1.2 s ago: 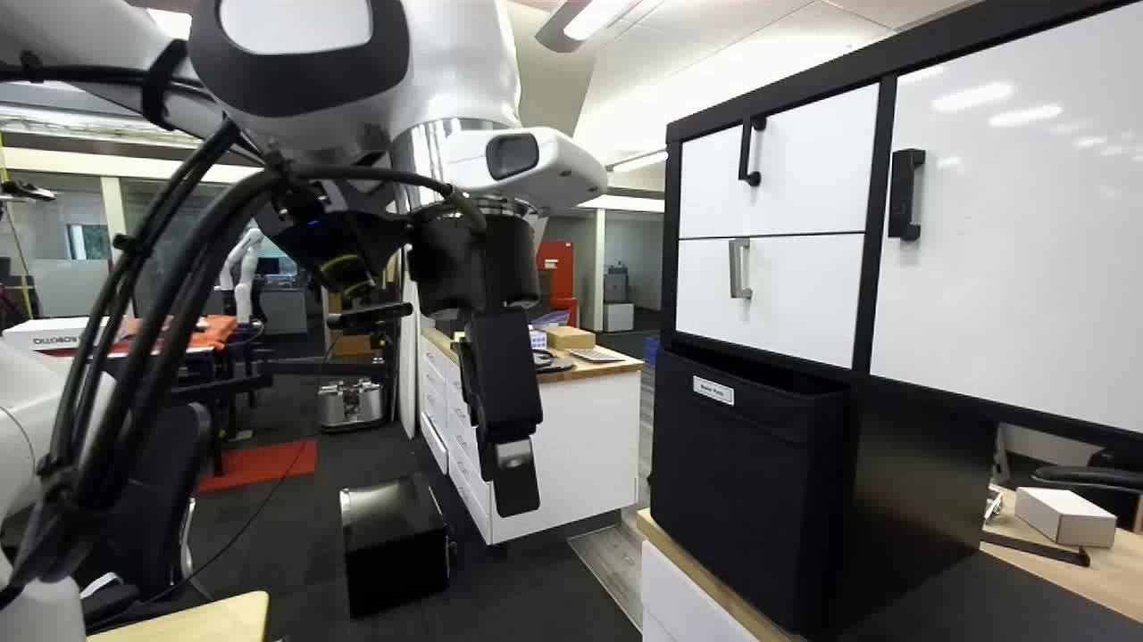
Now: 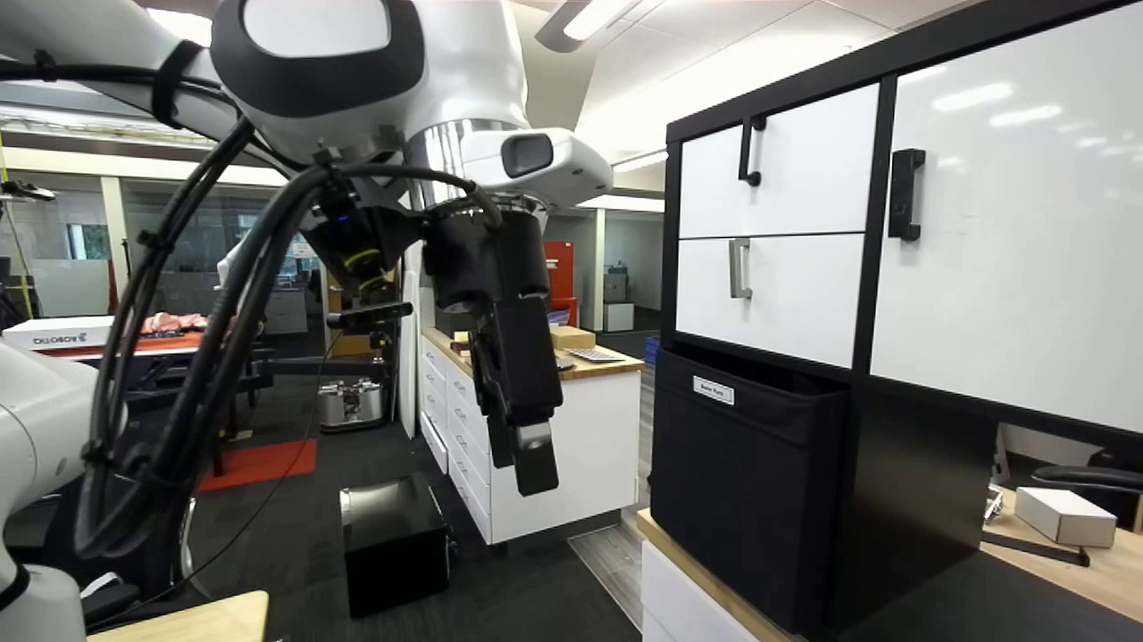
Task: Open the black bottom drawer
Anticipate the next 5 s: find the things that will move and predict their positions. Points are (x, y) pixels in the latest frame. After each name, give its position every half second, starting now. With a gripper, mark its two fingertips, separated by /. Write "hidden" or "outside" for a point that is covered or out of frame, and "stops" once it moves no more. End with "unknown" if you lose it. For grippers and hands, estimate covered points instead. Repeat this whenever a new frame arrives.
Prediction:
gripper: (541, 488)/(513, 465) (605, 435)/(558, 427) (650, 421)/(593, 416) (673, 412)/(610, 411) (683, 404)/(618, 407) (683, 404)/(618, 407) (690, 389)/(626, 396) (722, 369)/(655, 383) (745, 361)/(677, 378) (753, 365)/(690, 388) (758, 365)/(702, 394)

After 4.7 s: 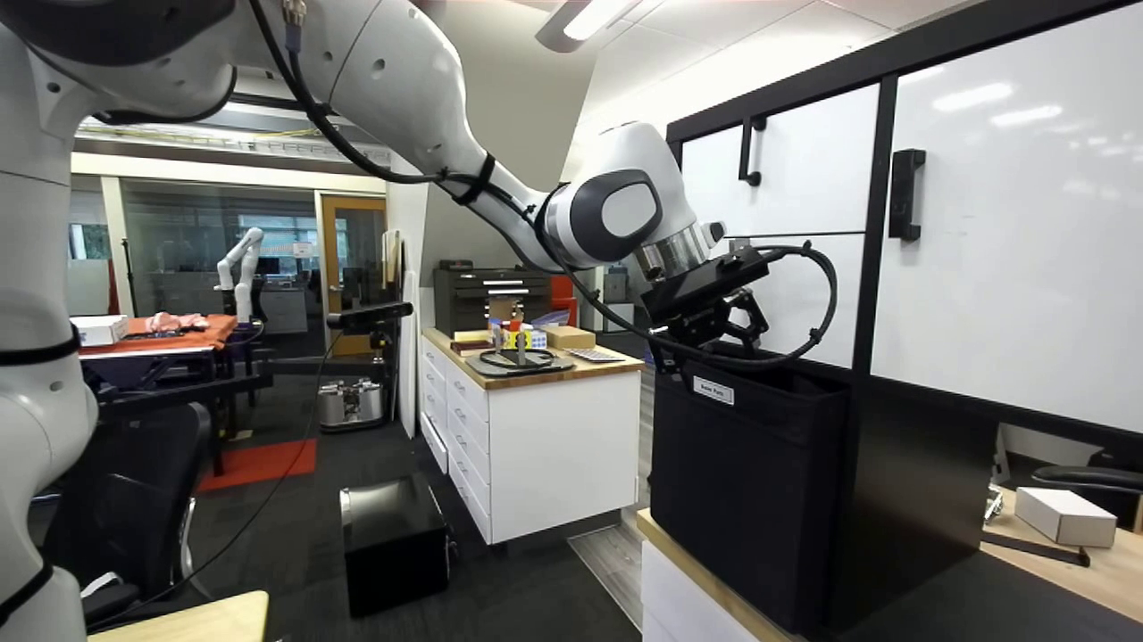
black fabric drawer bin: (748, 481) (748, 481) (748, 481) (748, 481) (748, 481) (746, 483) (737, 488) (726, 494) (718, 498) stops
gripper: (754, 365)/(695, 391) (758, 372)/(704, 402) (749, 395)/(700, 422) (750, 396)/(726, 410) (742, 402)/(734, 407) (733, 404)/(726, 409) (710, 410)/(703, 415) (679, 423)/(671, 428) (659, 432)/(651, 436) (664, 419)/(642, 432) (687, 354)/(636, 390)

